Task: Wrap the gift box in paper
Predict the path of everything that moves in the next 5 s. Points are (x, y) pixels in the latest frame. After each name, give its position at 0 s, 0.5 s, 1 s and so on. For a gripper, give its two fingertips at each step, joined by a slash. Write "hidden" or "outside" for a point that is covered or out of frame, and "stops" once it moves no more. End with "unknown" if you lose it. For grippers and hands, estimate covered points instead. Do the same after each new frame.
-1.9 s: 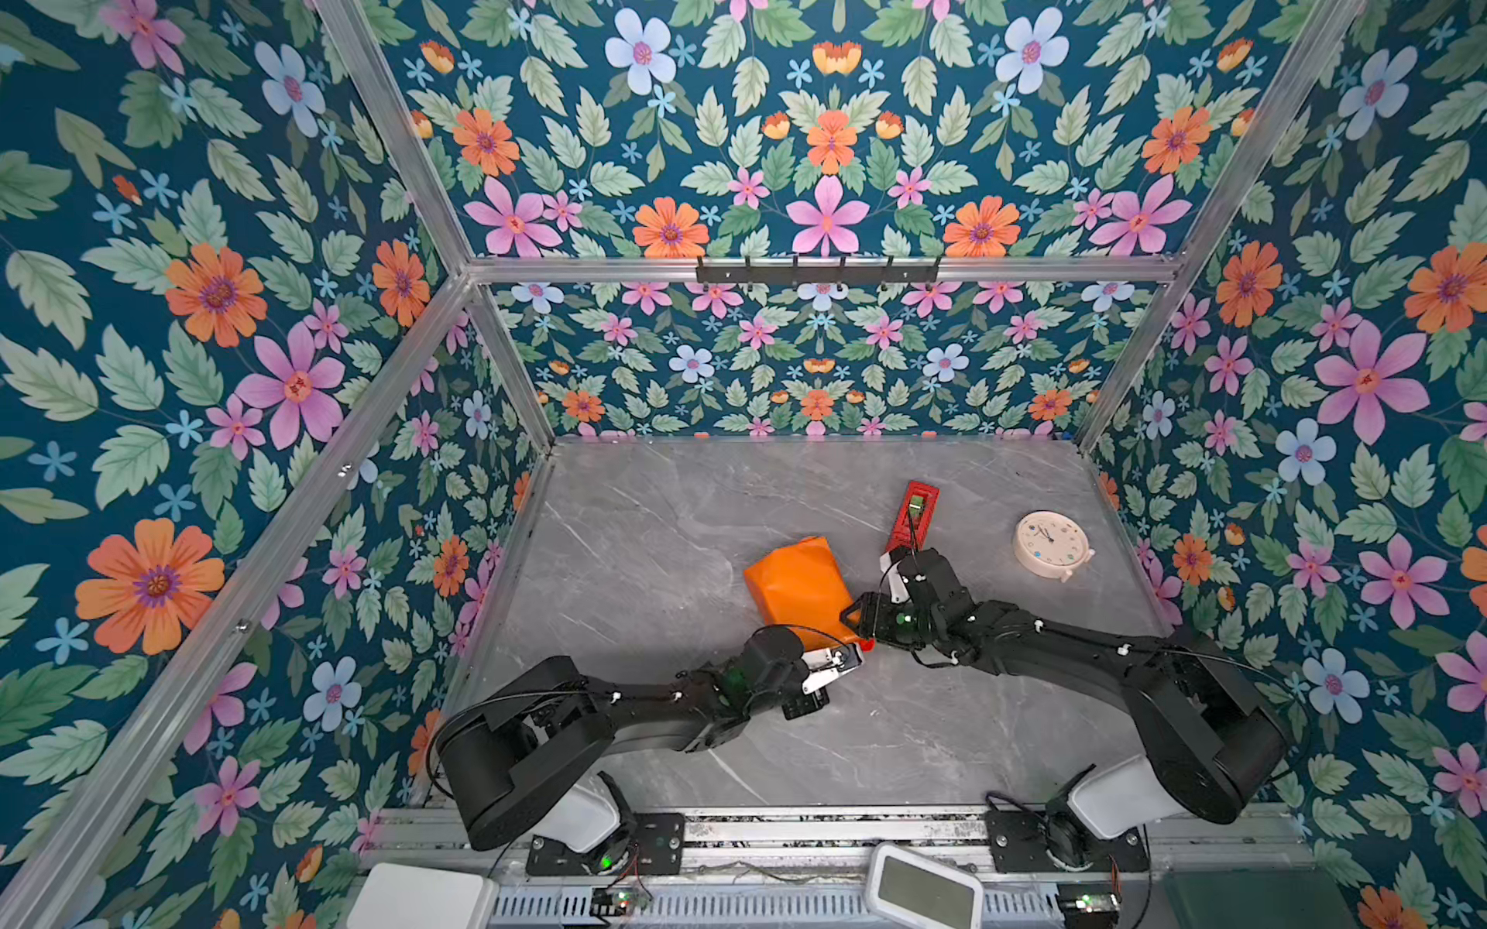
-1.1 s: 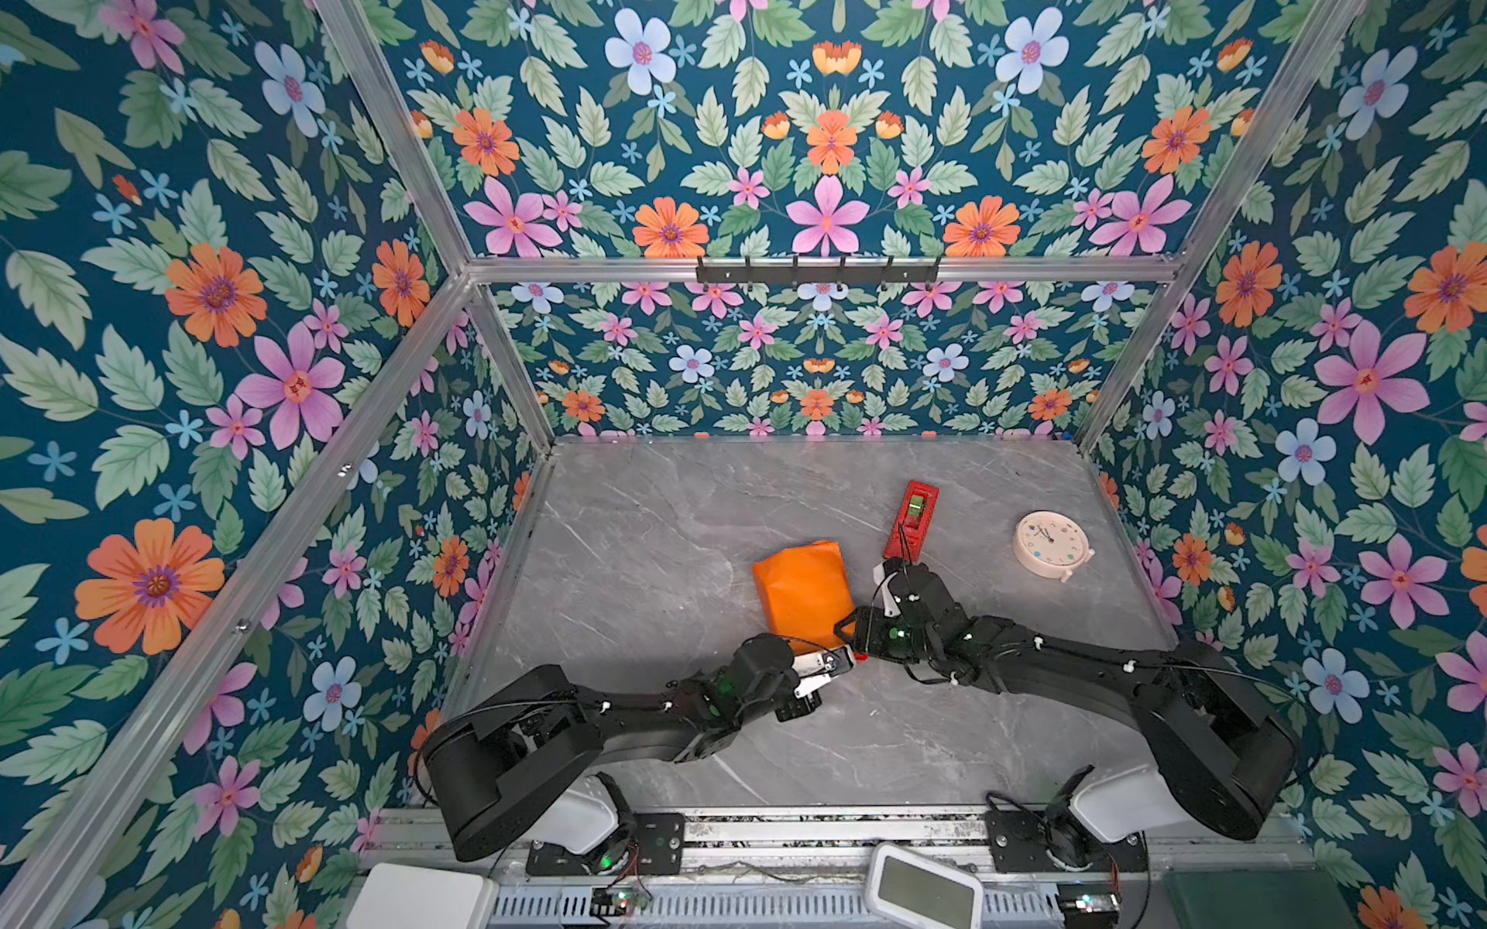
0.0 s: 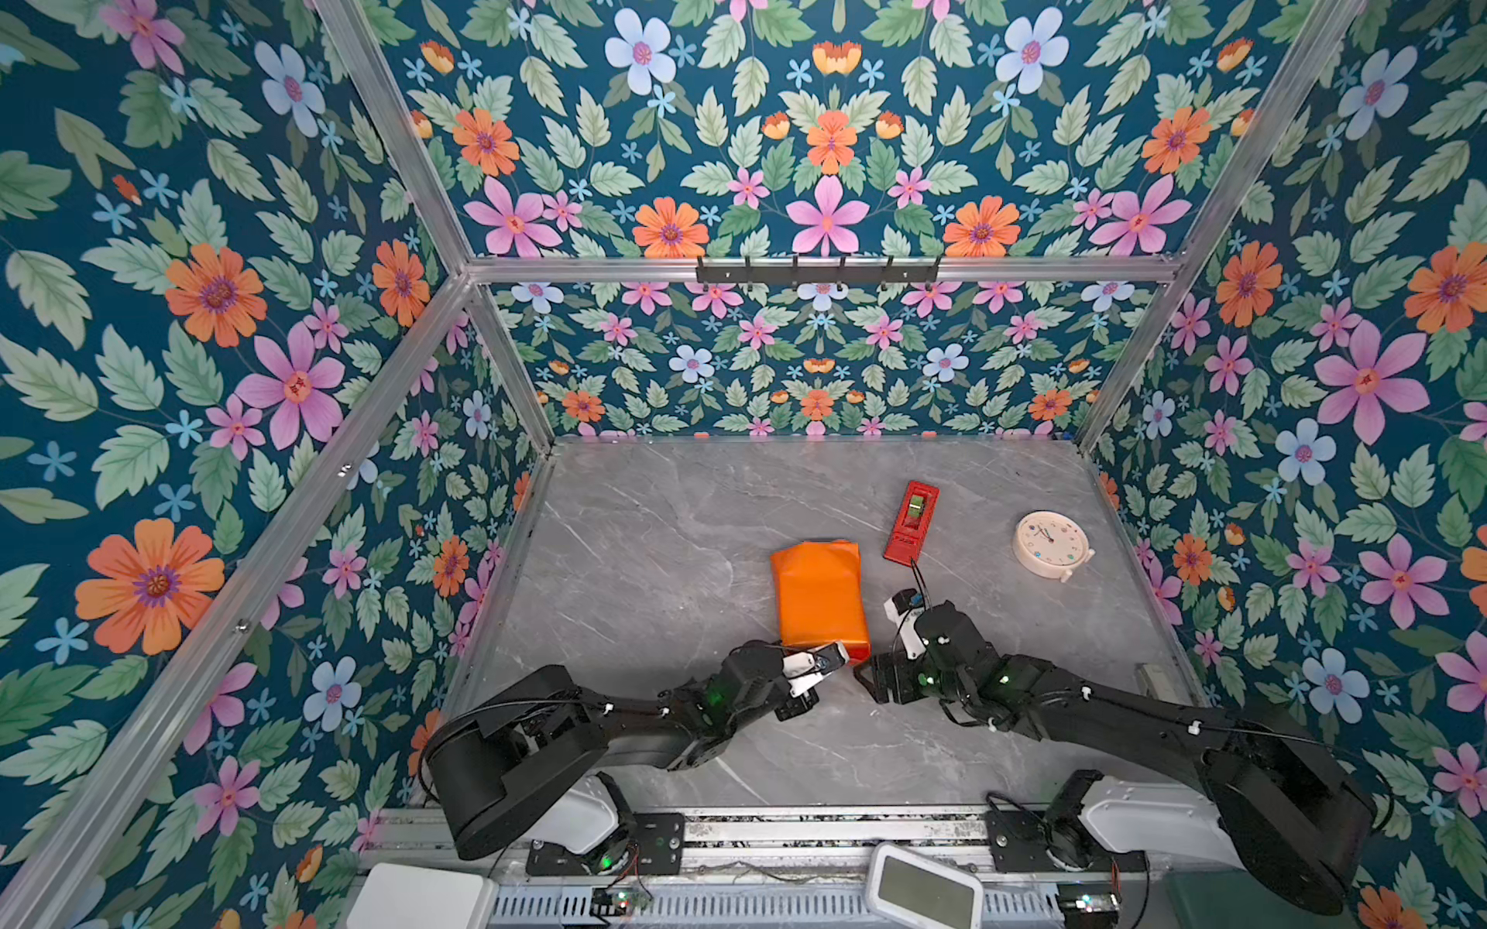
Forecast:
robot's left gripper: (821, 655)/(821, 656) (825, 657)/(825, 658) (830, 658)/(831, 660) (826, 637)/(839, 667) (788, 615)/(818, 670) (791, 612)/(816, 666) (796, 606)/(818, 655) stops
robot's right gripper: (854, 674)/(893, 664) (837, 682)/(870, 655) (830, 666)/(858, 640) (833, 659)/(858, 639) (834, 657)/(858, 638) (836, 655)/(860, 637) (838, 653)/(861, 636) (843, 651)/(866, 635) (843, 645)/(878, 626) (837, 635)/(874, 617) (829, 631)/(870, 613)

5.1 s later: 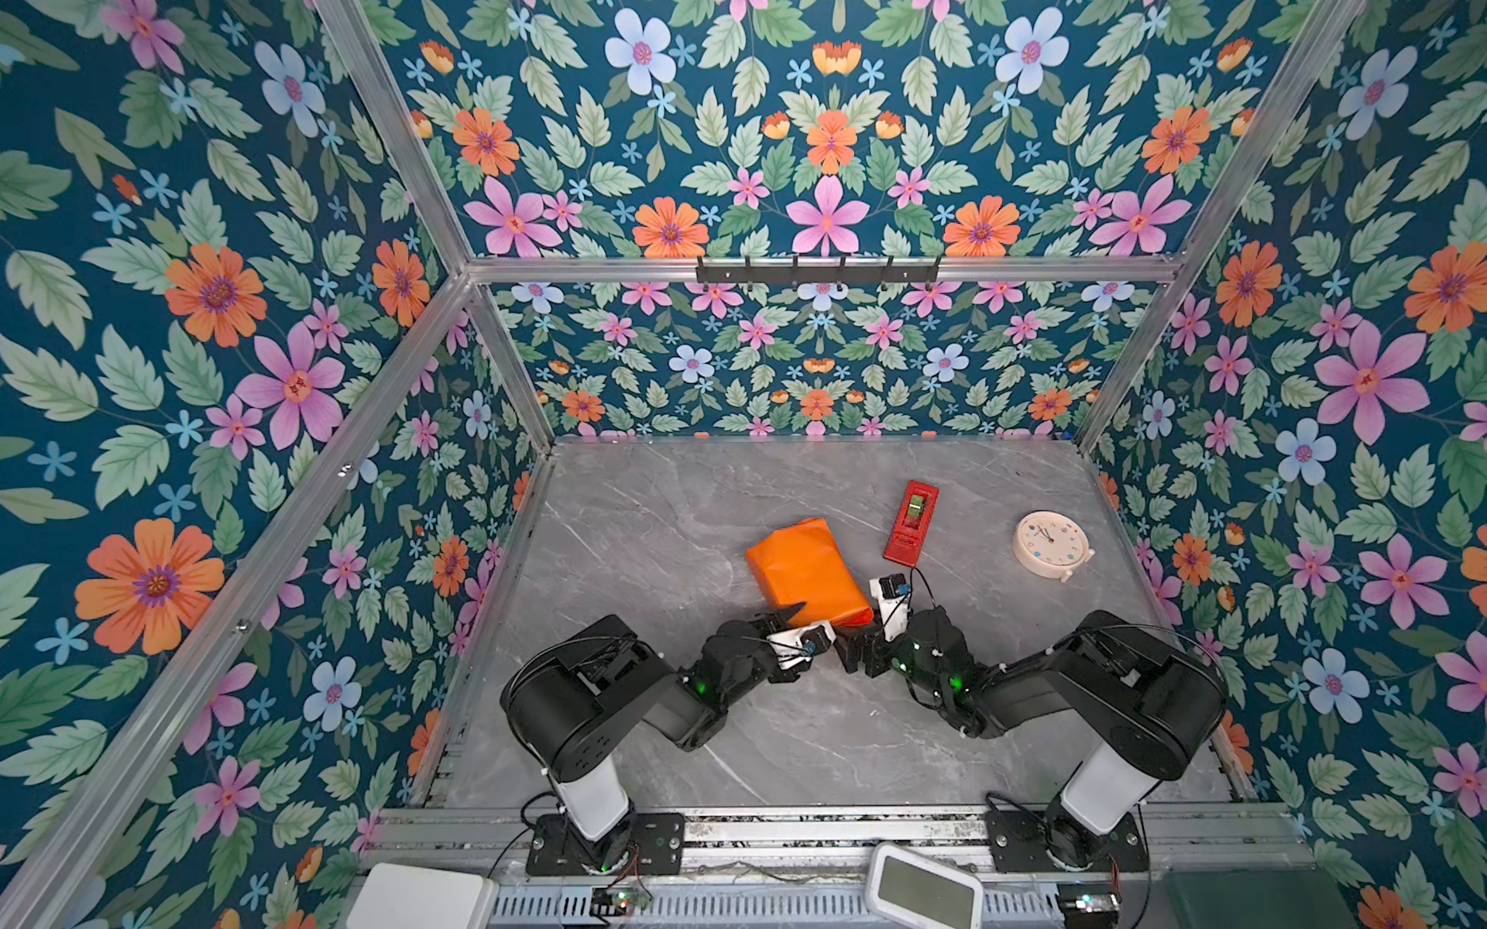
robot's right gripper: (829, 630)/(870, 613) (846, 627)/(889, 610) (849, 634)/(890, 615) (834, 641)/(864, 618) (835, 638)/(859, 622) (836, 636)/(859, 623) (836, 636)/(863, 619) (826, 627)/(861, 610) (824, 624)/(857, 609) (834, 621)/(869, 606) (900, 546)/(939, 552)

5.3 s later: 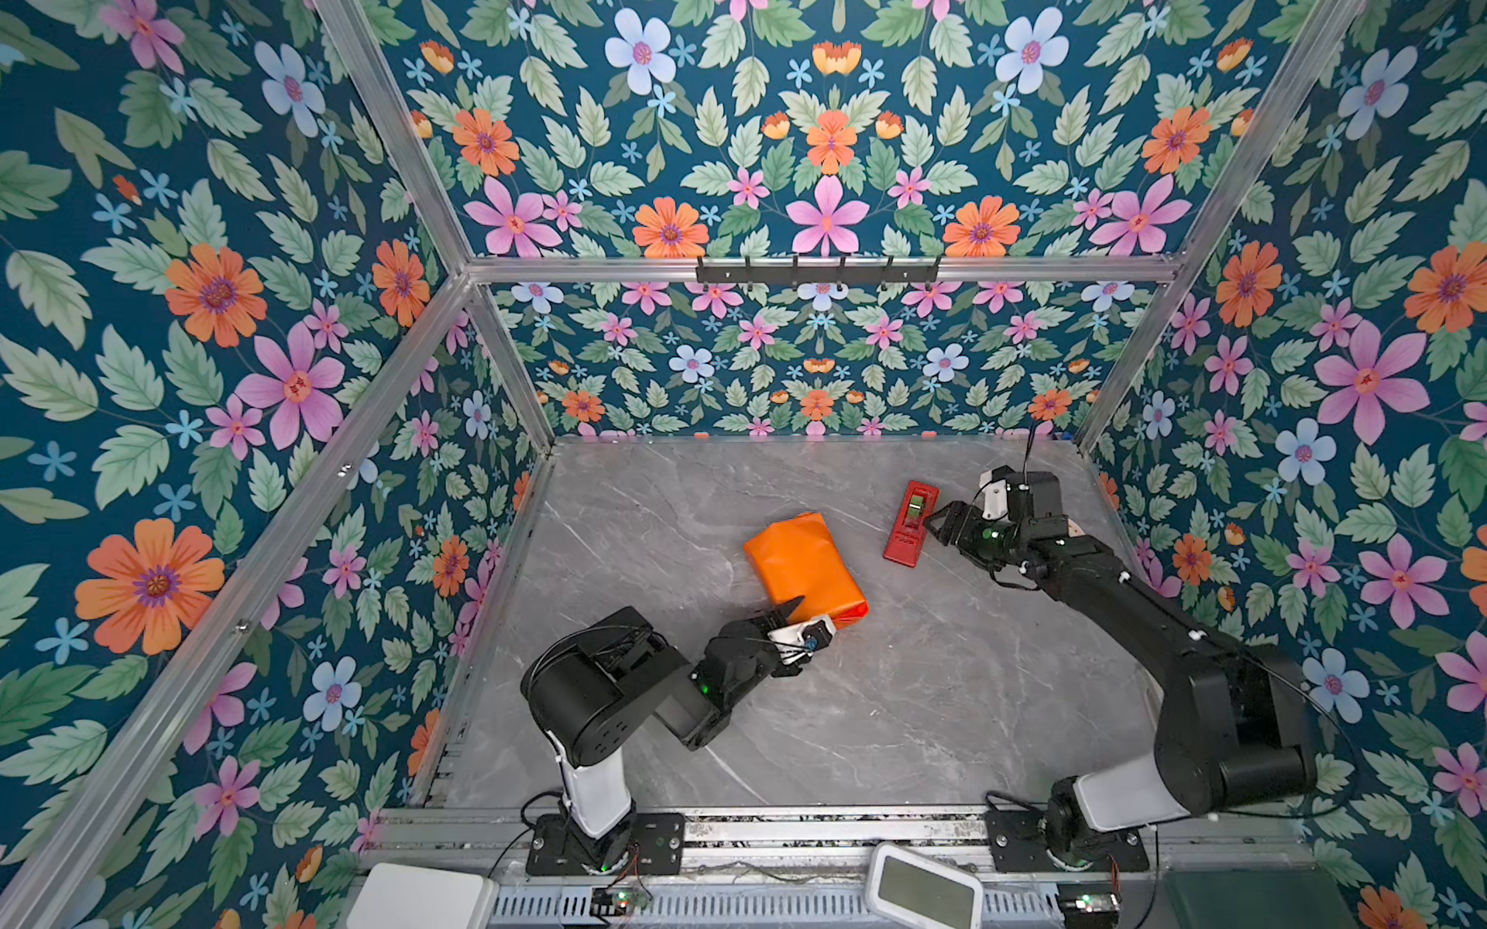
robot's right gripper: (925, 521)/(952, 538) (910, 511)/(924, 527) (905, 515)/(916, 530) (905, 519)/(910, 527) (907, 525)/(907, 525) (907, 523)/(908, 524) (905, 510)/(905, 511) (895, 533)/(895, 533) (895, 553)/(895, 554) (897, 555)/(897, 555) (905, 570)/(905, 571)

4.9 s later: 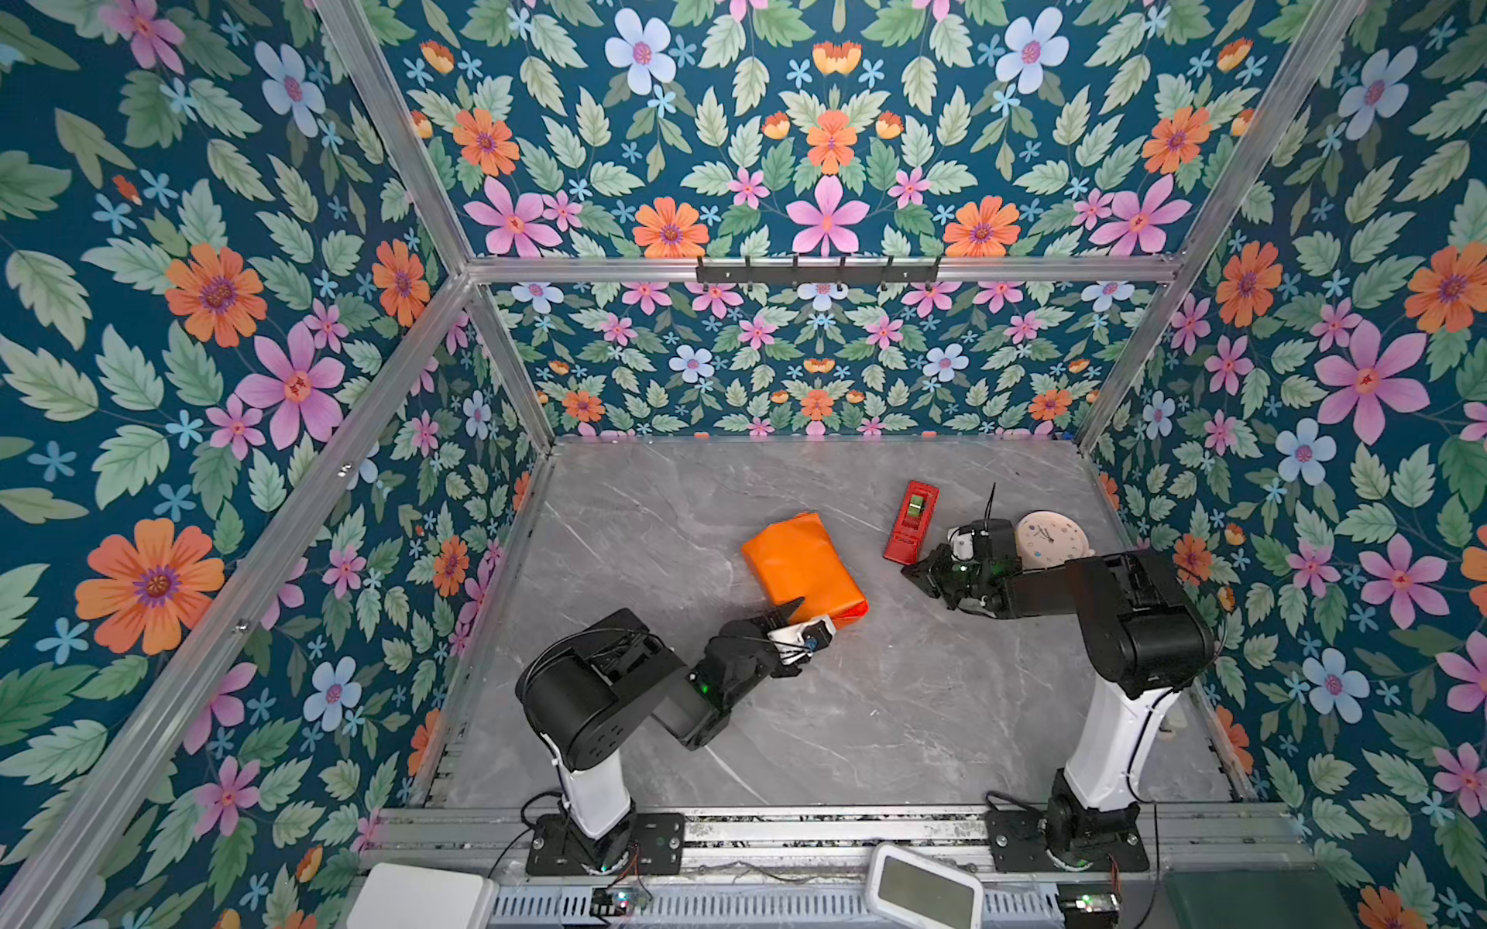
robot's right gripper: (904, 570)/(905, 571) (884, 600)/(885, 601) (826, 628)/(826, 628) (820, 634)/(821, 634) (821, 629)/(822, 629) (821, 625)/(822, 625) (822, 624)/(823, 624) (819, 622)/(825, 623) (818, 621)/(828, 624) (820, 620)/(837, 624) (840, 630)/(850, 632)

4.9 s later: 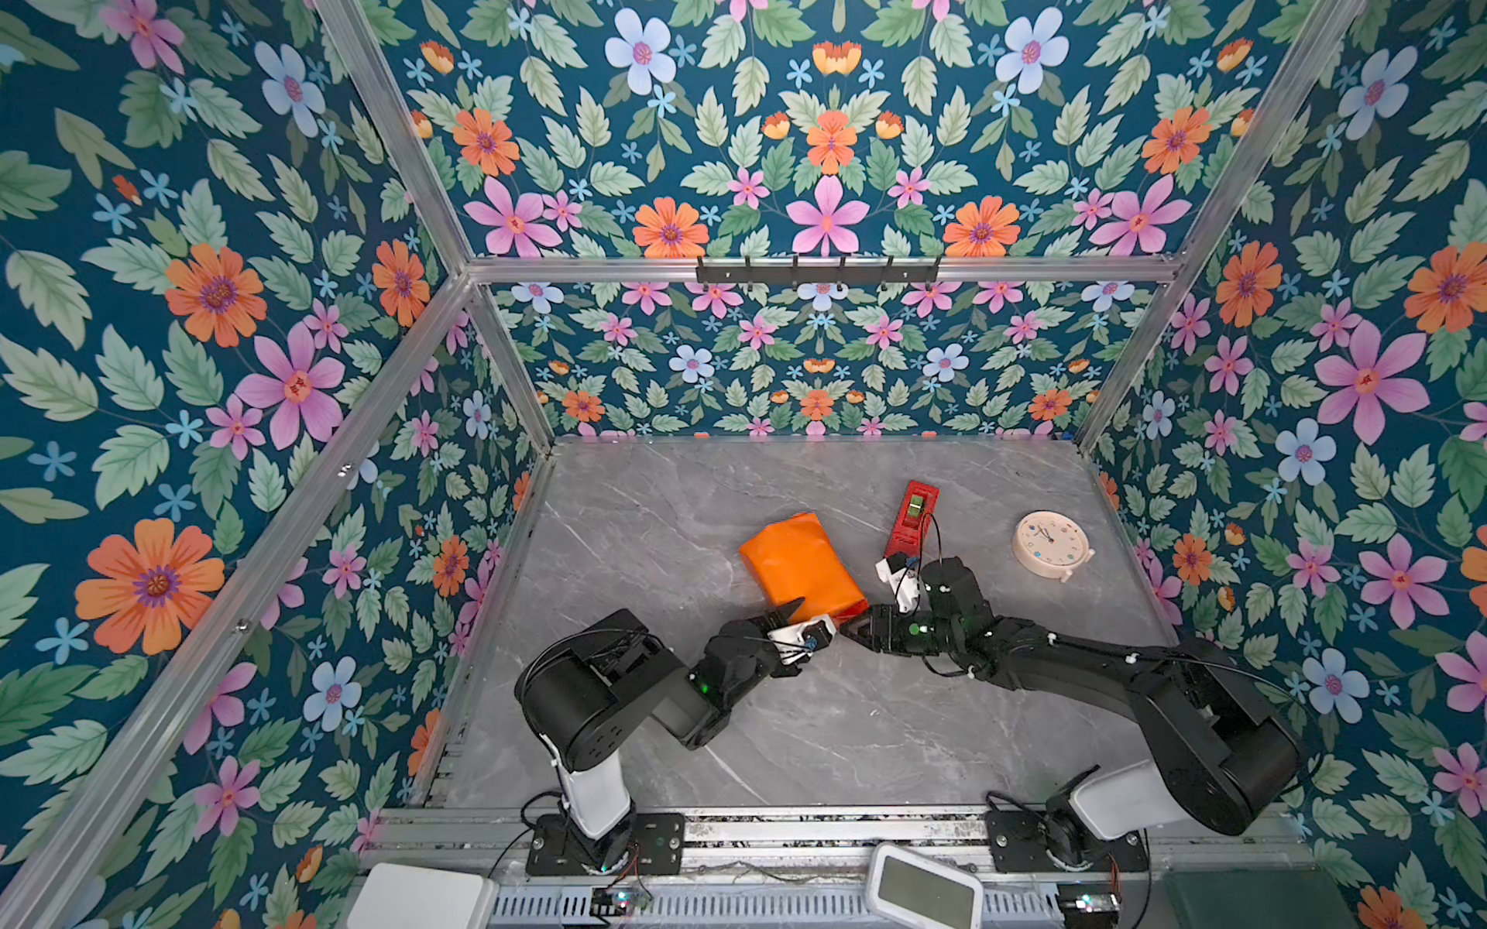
orange paper-wrapped gift box: (804, 574) (801, 572) (799, 571) (799, 572) (796, 573) (795, 574) (796, 582) (803, 603) (806, 615) (807, 608) (807, 597)
robot's left gripper: (801, 601)/(815, 626) (801, 601)/(815, 625) (801, 601)/(815, 625) (801, 601)/(815, 625) (801, 600)/(815, 628) (780, 555)/(826, 599) (744, 586)/(783, 574) (744, 621)/(782, 606) (756, 603)/(788, 583) (769, 574)/(800, 553) (769, 556)/(801, 537)
robot's right gripper: (840, 628)/(856, 632) (826, 619)/(829, 619) (835, 627)/(838, 627) (826, 617)/(829, 618) (825, 601)/(829, 602) (850, 559)/(872, 567) (821, 565)/(842, 574) (838, 618)/(861, 632) (820, 583)/(846, 599) (814, 558)/(838, 575) (818, 541)/(841, 553)

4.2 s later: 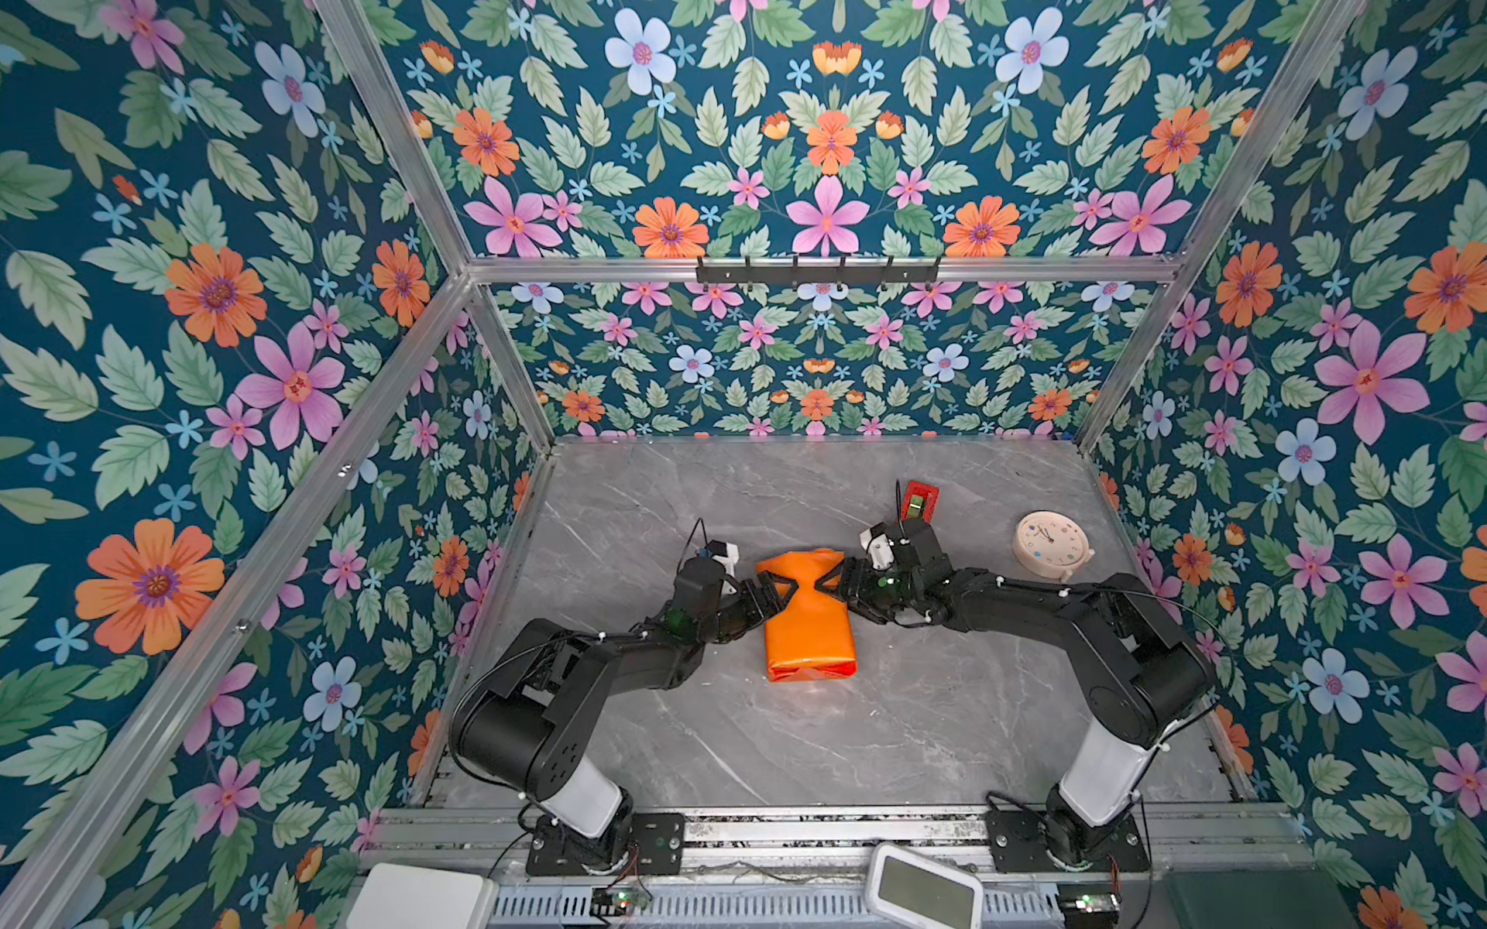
orange paper-wrapped gift box: (806, 615) (807, 604) (808, 592) (808, 581) stops
robot's left gripper: (767, 604)/(797, 583) (769, 559)/(800, 539) (770, 561)/(800, 543) (769, 562)/(797, 550) (764, 571)/(797, 563) (751, 572)/(788, 565) (744, 561)/(777, 557) (755, 548)/(776, 548) (768, 543)/(776, 543) stops
robot's right gripper: (816, 584)/(840, 601) (815, 544)/(838, 558) (822, 548)/(844, 557) (824, 552)/(844, 559) (830, 567)/(847, 572) (839, 562)/(864, 565) (842, 564)/(863, 565) (845, 560)/(860, 560) stops

